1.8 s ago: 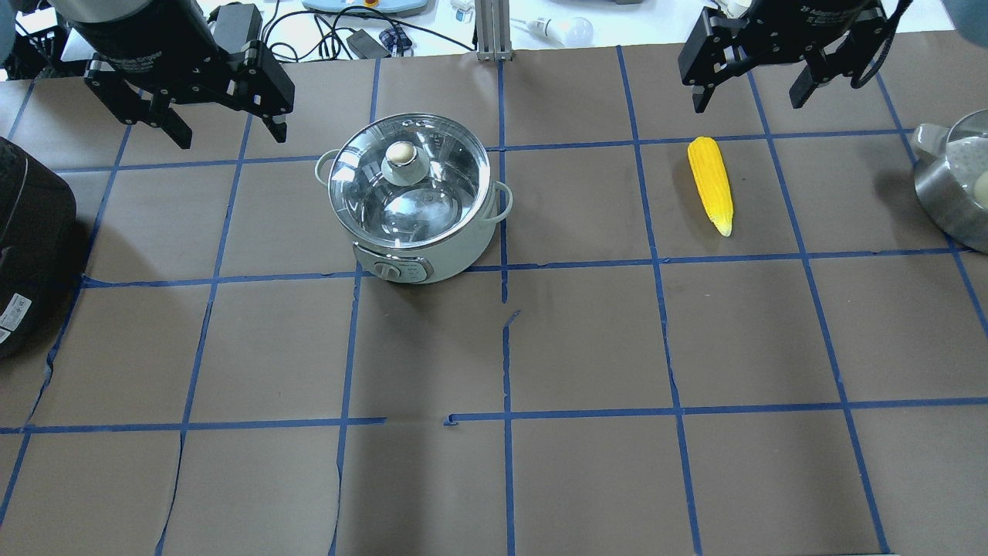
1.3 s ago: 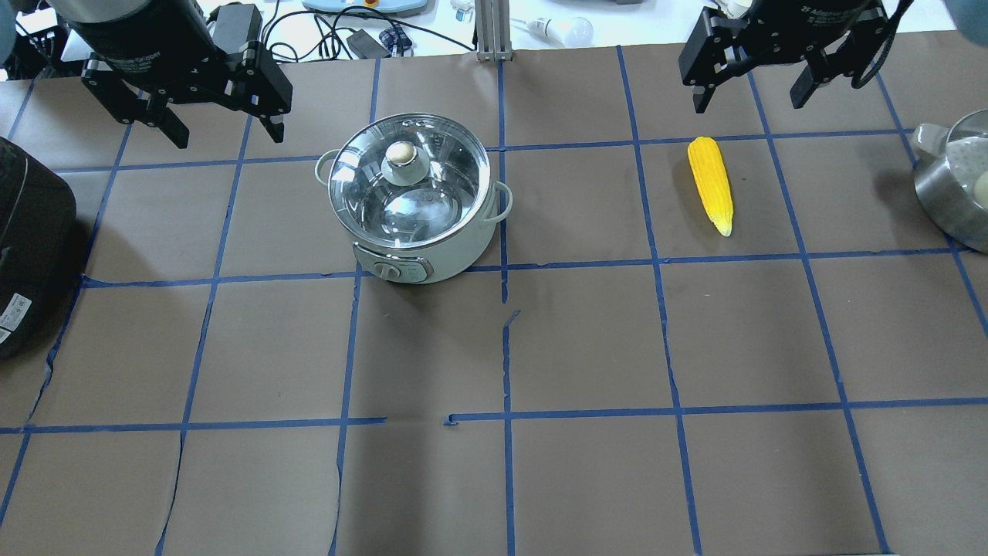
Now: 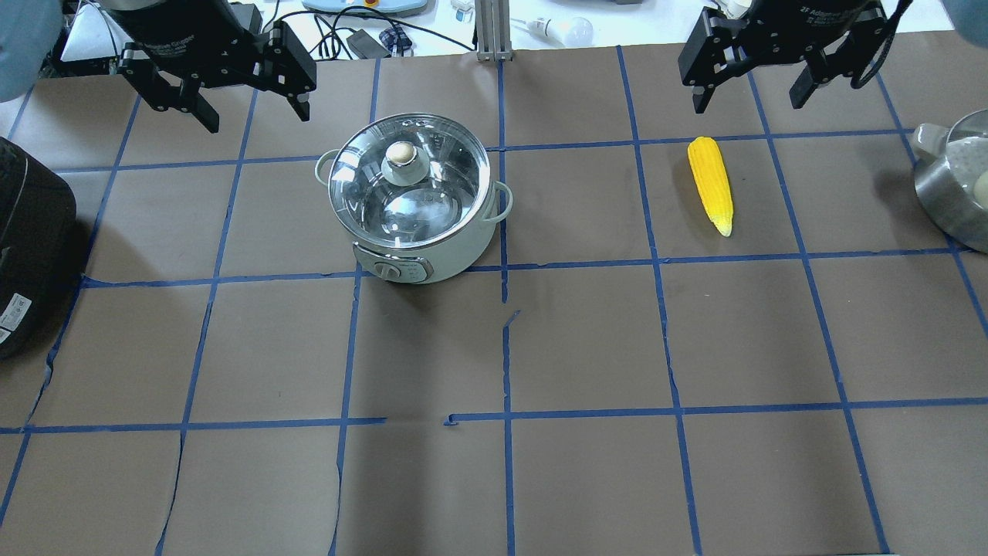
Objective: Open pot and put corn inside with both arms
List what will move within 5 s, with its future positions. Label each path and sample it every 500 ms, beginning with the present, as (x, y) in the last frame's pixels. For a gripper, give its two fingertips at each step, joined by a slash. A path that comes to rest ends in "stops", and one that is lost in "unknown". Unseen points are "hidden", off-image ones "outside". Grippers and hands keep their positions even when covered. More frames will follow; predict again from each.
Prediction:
glass pot lid: (409, 179) (409, 179) (409, 179) (409, 179) (409, 179) (409, 179) (408, 177) (390, 172) (330, 159) (261, 168) (197, 211)
robot's left gripper: (220, 126)/(302, 114) (255, 107)/(333, 97) (338, 121)/(403, 113) (377, 135)/(438, 127) (370, 143)/(431, 139) (372, 156)/(428, 152) (386, 160)/(419, 157) (382, 152)/(414, 149) (314, 130)/(348, 125) (200, 152)/(233, 148) (169, 197)/(199, 195)

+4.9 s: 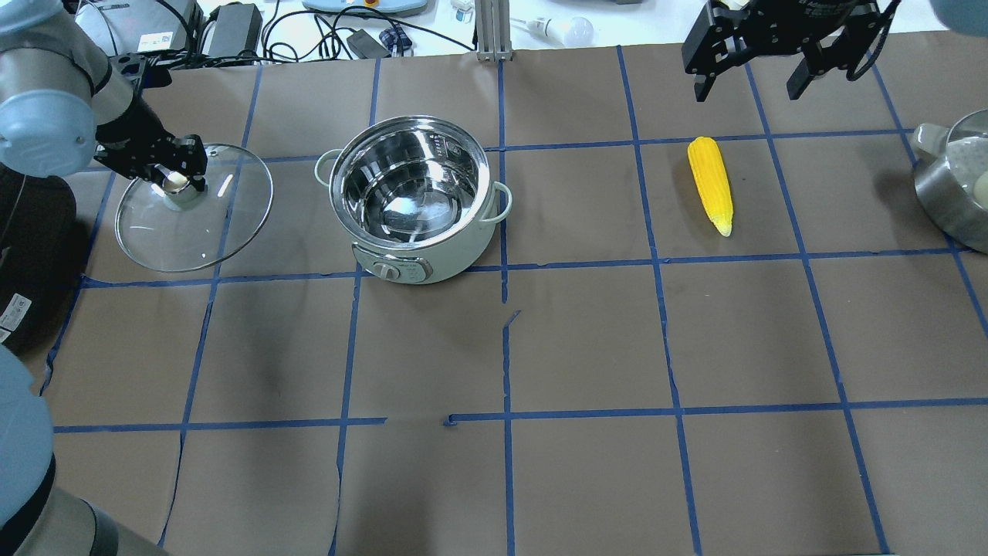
glass pot lid: (195, 207) (207, 226) (219, 244) stops
yellow corn cob: (712, 184) (712, 184) (712, 184) (711, 184) (710, 184) (681, 159) (600, 134) (498, 155) (419, 194) (401, 196) (400, 201)
robot's left gripper: (171, 188)/(201, 185) (185, 219)/(213, 216) (195, 229)/(223, 225) (170, 211)/(225, 205) (174, 166)/(242, 157) (211, 150)/(293, 145) (212, 166)/(296, 160) (210, 170)/(294, 165) stops
robot's right gripper: (703, 94)/(789, 93) (718, 113)/(789, 113) (714, 151)/(771, 152) (693, 185)/(744, 186) (696, 191)/(729, 192) (695, 173)/(715, 173) (587, 126)/(606, 125) (451, 163)/(471, 164) (402, 190)/(422, 191) (439, 153)/(497, 155) (548, 138)/(624, 136)

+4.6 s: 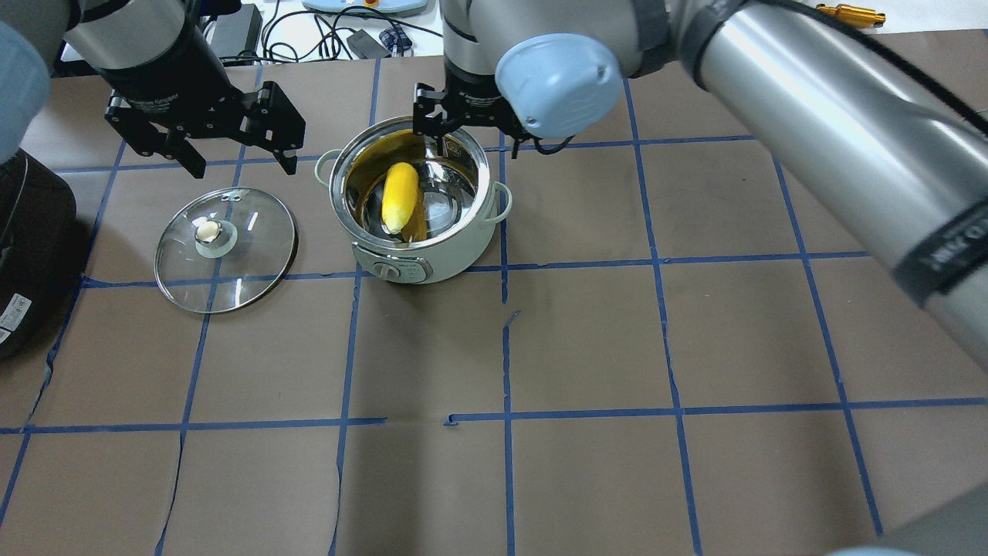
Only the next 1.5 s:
robot's right gripper: (454, 148)/(522, 151) (581, 134)/(660, 130) (687, 121)/(773, 113) (712, 109)/(800, 102)

